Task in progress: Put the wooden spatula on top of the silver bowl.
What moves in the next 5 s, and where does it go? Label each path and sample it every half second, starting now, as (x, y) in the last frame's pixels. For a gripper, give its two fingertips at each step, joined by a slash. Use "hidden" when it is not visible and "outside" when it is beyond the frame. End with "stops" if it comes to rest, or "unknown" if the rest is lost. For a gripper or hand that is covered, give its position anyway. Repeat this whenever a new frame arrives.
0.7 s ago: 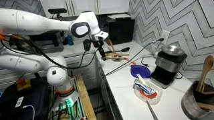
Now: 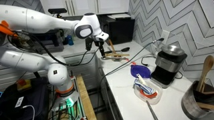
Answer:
light wooden spatula: (115, 55) (115, 55) (115, 55) (115, 55) (115, 55) (115, 55) (116, 52) (117, 48) (125, 40) (142, 32) (171, 27)
gripper: (105, 58)/(103, 52) (109, 52)/(109, 47) (114, 52)/(114, 47) (115, 54)/(115, 49) (115, 55)/(115, 52) (116, 56)/(116, 51) (117, 57)/(116, 54) (118, 50)/(118, 49) (127, 41)/(127, 39) (142, 34)/(142, 31) (169, 29)/(171, 26)

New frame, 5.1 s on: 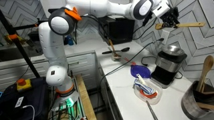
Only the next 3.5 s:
light wooden spatula: (179, 25) (186, 27) (186, 32) (177, 43) (173, 47) (174, 48) stops
gripper: (177, 27)/(179, 24) (186, 26)/(188, 23) (188, 36)/(190, 33) (173, 48)/(176, 46) (169, 48)/(172, 46) (173, 47)/(177, 45) (175, 46)/(186, 41) unknown

